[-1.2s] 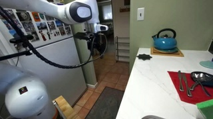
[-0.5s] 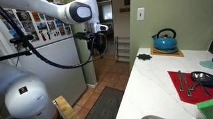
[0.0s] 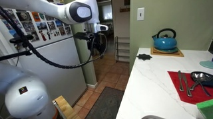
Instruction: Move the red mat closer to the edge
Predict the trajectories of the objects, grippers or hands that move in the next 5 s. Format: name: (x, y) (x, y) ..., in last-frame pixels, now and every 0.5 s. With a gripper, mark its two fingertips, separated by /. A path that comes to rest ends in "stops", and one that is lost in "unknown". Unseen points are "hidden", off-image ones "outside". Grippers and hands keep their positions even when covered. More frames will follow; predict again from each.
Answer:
gripper: (102, 58)/(94, 56) (110, 57)/(101, 54) (128, 57)/(121, 53) (146, 60)/(139, 55) (153, 63)/(147, 58) (159, 66)/(153, 60) (168, 69)/(165, 65) (172, 70)/(172, 70) (175, 73)/(175, 73) (176, 75)/(176, 75) (174, 76)/(174, 76)

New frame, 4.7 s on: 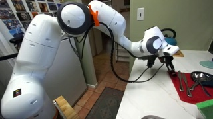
red cloth mat: (199, 88) (196, 88) (189, 87) (179, 85) (169, 82) (162, 80) (160, 79) stops
small dark blue plate: (204, 79) (200, 78) (191, 76) (180, 74) (172, 72) (165, 70) stops
short silver knife: (180, 81) (178, 81) (169, 80) (160, 77) (152, 75) (146, 72) (144, 71) stops
long silver knife: (187, 85) (184, 85) (176, 84) (164, 80) (155, 77) (149, 75) (147, 73) stops
silver spoon: (200, 83) (197, 83) (187, 81) (176, 78) (167, 76) (160, 74) (158, 73) stops
silver fork: (198, 82) (195, 82) (186, 80) (174, 77) (165, 75) (158, 73) (156, 72) stops
gripper: (175, 76)/(175, 76) (171, 76)/(171, 76) (163, 75)/(163, 75) (154, 73)/(154, 73) (145, 70)/(145, 70) (141, 68)/(141, 68) (140, 67)/(140, 67) (142, 66)/(142, 66) (146, 61)/(146, 59) (149, 56)/(146, 52) (152, 52)/(144, 48)

